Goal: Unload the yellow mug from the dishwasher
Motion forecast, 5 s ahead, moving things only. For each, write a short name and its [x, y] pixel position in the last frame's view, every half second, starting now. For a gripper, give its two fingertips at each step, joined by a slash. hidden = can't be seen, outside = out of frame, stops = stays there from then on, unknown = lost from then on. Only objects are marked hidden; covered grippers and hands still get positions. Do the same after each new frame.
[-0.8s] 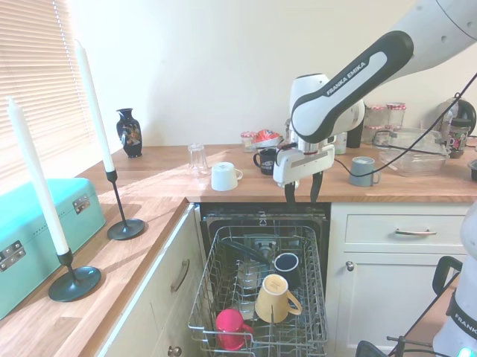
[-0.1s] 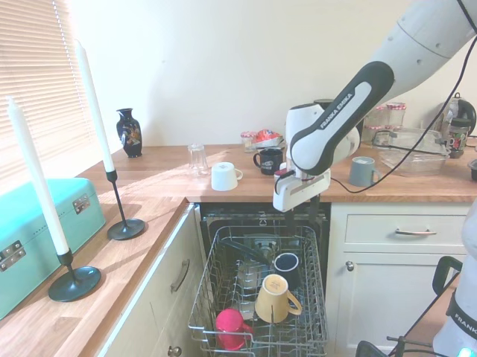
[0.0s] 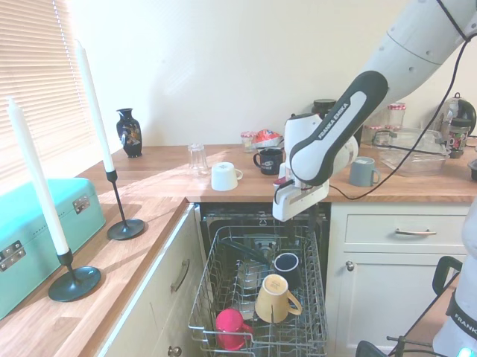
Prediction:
yellow mug: [275, 300] [275, 300] [275, 300] [275, 300] [275, 300] [272, 300] [268, 296] [265, 291] [263, 287] [262, 274] [259, 250]
wire dishwasher rack: [261, 296] [261, 296] [261, 296] [261, 296] [261, 296] [261, 297] [259, 294] [259, 291] stops
pink mug: [232, 329] [232, 329] [232, 329] [232, 329] [232, 329] [231, 330] [230, 325] [228, 319] [229, 315] [231, 312] [233, 315]
dark blue mug with white rim: [287, 271] [287, 271] hidden hidden hidden hidden hidden [284, 266] [284, 263] stops
robot gripper: [291, 244]/[311, 231] [289, 274]/[305, 257] [287, 288]/[301, 271] [286, 302]/[297, 285] [284, 316]/[294, 299] [283, 318]/[289, 304] [280, 311]/[286, 301] [277, 305]/[283, 297] [275, 301]/[281, 293] [272, 286]/[277, 277] [268, 260]/[274, 252]

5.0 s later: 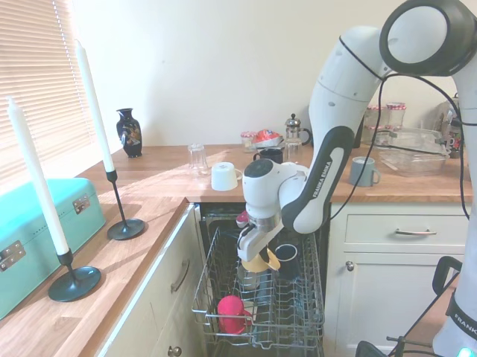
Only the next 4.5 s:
yellow mug: [258, 252] [270, 227] [282, 202] [303, 192] [325, 184] [322, 172] stops
robot gripper: [267, 263]/[273, 254] [280, 236]/[286, 229] [292, 210]/[299, 203] [313, 200]/[320, 193] [335, 191]/[343, 185] [330, 179]/[337, 173] [331, 178]/[338, 171] [329, 177]/[338, 171] stops

